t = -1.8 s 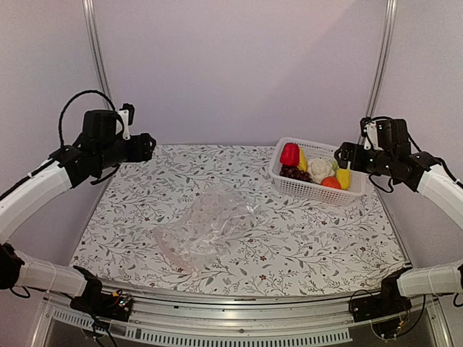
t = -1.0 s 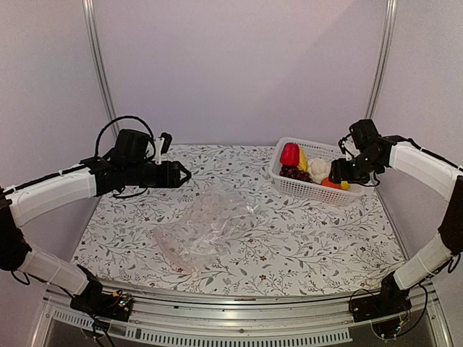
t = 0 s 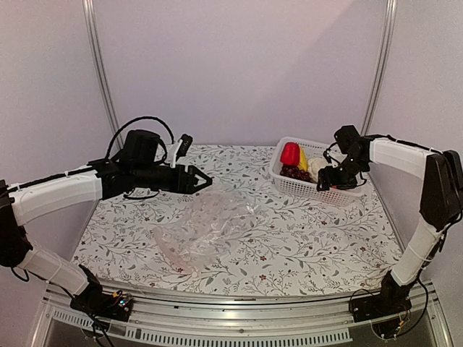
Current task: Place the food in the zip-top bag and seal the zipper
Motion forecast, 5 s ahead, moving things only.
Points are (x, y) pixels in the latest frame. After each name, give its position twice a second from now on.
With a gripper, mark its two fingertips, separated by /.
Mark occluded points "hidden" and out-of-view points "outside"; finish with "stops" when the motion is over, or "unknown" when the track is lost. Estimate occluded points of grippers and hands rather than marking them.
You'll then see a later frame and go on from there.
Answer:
clear zip-top bag: (205, 227) (205, 227) (205, 227) (205, 227) (205, 227) (205, 227) (214, 222) (223, 212) (229, 205) (229, 205) (238, 192)
white plastic basket: (318, 171) (317, 194) (316, 202) (322, 202) (328, 202) stops
red bell pepper: (290, 155) (305, 168) (310, 172) (315, 172) (321, 172) stops
yellow corn cob: (302, 160) (316, 178) (320, 184) (326, 184) (331, 184) stops
small orange pumpkin: (331, 184) (313, 211) (300, 221) (306, 221) (311, 220) stops
white cauliflower: (321, 170) (324, 197) (324, 206) (329, 206) (334, 206) stops
dark red grape bunch: (296, 174) (297, 188) (297, 193) (303, 193) (308, 193) stops
yellow corn cob: (344, 176) (336, 214) (331, 228) (335, 228) (339, 228) stops
robot's left gripper: (198, 182)/(212, 182) (199, 181)/(212, 182) (196, 184)/(210, 184) (184, 186)/(200, 187) (166, 214)/(183, 215) (157, 246)/(174, 244) (175, 263)/(192, 260) (225, 238)/(237, 249) (214, 226)/(222, 246) (217, 228)/(222, 246) (229, 214)/(231, 217)
robot's right gripper: (318, 189)/(337, 188) (284, 212)/(303, 211) (309, 169)/(328, 171) (337, 182)/(357, 183) (357, 195)/(371, 199) (287, 179)/(305, 177) (260, 198)/(277, 192) (272, 189)/(290, 183) (281, 188)/(299, 184) (284, 187)/(302, 183) (287, 179)/(305, 176)

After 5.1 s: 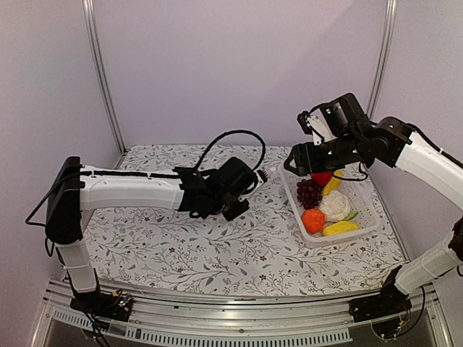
clear zip-top bag: (240, 188) (237, 176) (239, 171) (239, 168) (239, 164) (242, 161) (231, 162) (200, 168) (204, 173) (213, 179) (215, 180)
robot's left gripper: (235, 195)/(236, 197) (239, 177)/(240, 177) (247, 170)/(247, 170) (238, 167)/(246, 169) (225, 147)/(237, 152) (229, 140)/(229, 140) (217, 141)/(217, 141) (184, 148)/(184, 148) (219, 167)/(219, 167) stops
robot's right gripper: (285, 165)/(305, 164) (259, 151)/(278, 152) (257, 151)/(272, 153) (262, 150)/(262, 150) (256, 145)/(256, 145) (276, 151)/(277, 151) (269, 138)/(281, 142) (327, 155)/(344, 161) (322, 152)/(341, 159) (318, 157)/(336, 164) (315, 161)/(328, 167)

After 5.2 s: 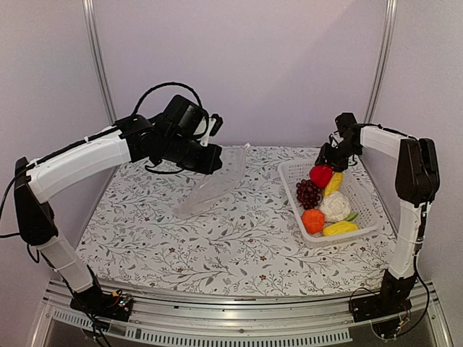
clear zip-top bag: (215, 180) (226, 175) (241, 173) (248, 171) (244, 170) (240, 169) (241, 169) (224, 170) (223, 177) stops
red bell pepper: (321, 175) (315, 158) (289, 126) (278, 136) (273, 150) (263, 172) (239, 195) (223, 200) (218, 207) stops
robot's left gripper: (220, 166)/(220, 166) (232, 160)/(232, 160) (249, 155)/(249, 155) (254, 148)/(254, 148) (254, 146)/(254, 146) (252, 143)/(252, 143) (238, 145)/(238, 145) (212, 130)/(212, 130) (219, 149)/(219, 149) stops
robot's right gripper: (317, 164)/(328, 169) (314, 138)/(325, 143) (283, 108)/(292, 116) (268, 120)/(275, 130) (274, 137)/(283, 146) (259, 132)/(281, 147) (292, 128)/(313, 141) (329, 168)/(346, 175) (329, 175)/(344, 181) (329, 174)/(344, 180) (330, 176)/(340, 180)

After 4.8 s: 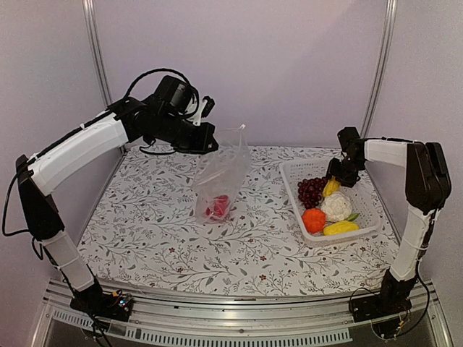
clear zip-top bag: (221, 176) (227, 177) (233, 178) (233, 178) (234, 177) (233, 178) (234, 180) (235, 181) (235, 180) (233, 177) (226, 174)
yellow corn cob: (332, 185) (313, 153) (290, 117) (242, 131) (237, 200) (232, 207) (233, 208) (234, 208) (236, 209) (238, 208) (235, 204)
robot's left gripper: (216, 148)/(216, 148) (219, 148)/(219, 148) (232, 150)/(232, 150) (235, 148)/(235, 148) (233, 144)/(233, 144) (232, 146)/(233, 146) (225, 149)/(232, 148) (224, 154)/(231, 154) (238, 155)/(240, 155) (223, 150)/(223, 150) (205, 141)/(205, 141)
robot's right gripper: (329, 178)/(342, 183) (328, 168)/(338, 172) (289, 108)/(298, 112) (239, 124)/(248, 124) (237, 131)/(257, 132) (251, 131)/(269, 134) (255, 155)/(255, 155) (256, 156)/(256, 156) (257, 153)/(257, 153) (263, 153)/(263, 153) (270, 129)/(281, 136)

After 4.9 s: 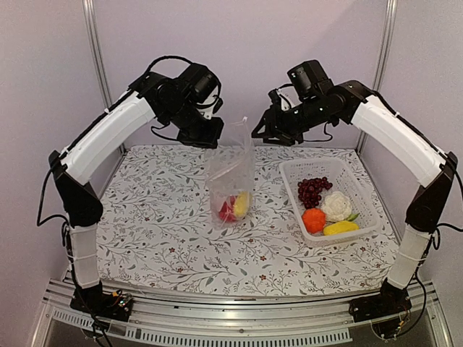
clear zip-top bag: (231, 174) (213, 175) (206, 177) (207, 178) (211, 177) (221, 176) (229, 178) (231, 180) (229, 181) (227, 179) (223, 177)
red bell pepper: (229, 209) (200, 203) (188, 201) (187, 202) (191, 201) (202, 200) (213, 202) (212, 202) (211, 203) (209, 202) (207, 208)
yellow corn cob: (242, 205) (215, 204) (204, 204) (203, 205) (207, 204) (218, 202) (230, 203) (228, 206) (227, 207) (225, 207) (222, 210)
small orange pumpkin: (313, 220) (313, 220) (312, 220) (312, 219) (300, 175) (272, 134) (246, 140) (230, 193) (228, 202) (226, 202) (223, 204)
robot's left gripper: (215, 146)/(215, 146) (205, 145)/(205, 145) (212, 152)/(212, 152) (212, 155)/(212, 155) (214, 154)/(214, 154) (225, 150)/(225, 150) (233, 149)/(233, 149) (233, 152)/(233, 152) (230, 153)/(231, 153) (217, 156)/(219, 156) (211, 143)/(211, 143)
robot's right gripper: (254, 135)/(265, 140) (301, 173)/(318, 179) (304, 208)/(324, 212) (301, 215)/(324, 218) (305, 193)/(325, 196) (265, 128)/(280, 134) (237, 134)/(253, 140) (243, 135)/(264, 141) (250, 147)/(266, 151) (255, 154)/(255, 154) (251, 150)/(258, 152)

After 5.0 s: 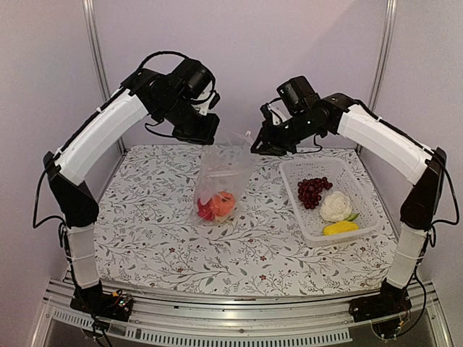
white plastic basket: (329, 201) (329, 201) (329, 201) (329, 201) (335, 200) (339, 198) (340, 198) (340, 198) (340, 198) (335, 199) (329, 199)
white cauliflower: (336, 207) (336, 207) (336, 207) (336, 207) (342, 205) (348, 203) (349, 203) (349, 203) (346, 201) (336, 187) (326, 172)
yellow corn cob: (341, 228) (341, 228) (341, 228) (341, 228) (347, 226) (354, 225) (355, 225) (355, 225) (355, 225) (348, 225) (341, 225)
robot's left gripper: (211, 143)/(211, 143) (213, 150)/(213, 150) (217, 154)/(217, 154) (219, 154)/(219, 154) (219, 155)/(219, 155) (219, 156)/(219, 156) (217, 157)/(217, 157) stops
robot's right gripper: (252, 151)/(257, 152) (288, 158)/(305, 163) (326, 207)/(340, 206) (319, 202)/(335, 198) (316, 210)/(339, 202) (324, 208)/(347, 198) (347, 176)/(365, 174) (357, 189)/(370, 187) (345, 194)/(364, 193) (320, 191)/(341, 197) (318, 196)/(331, 201)

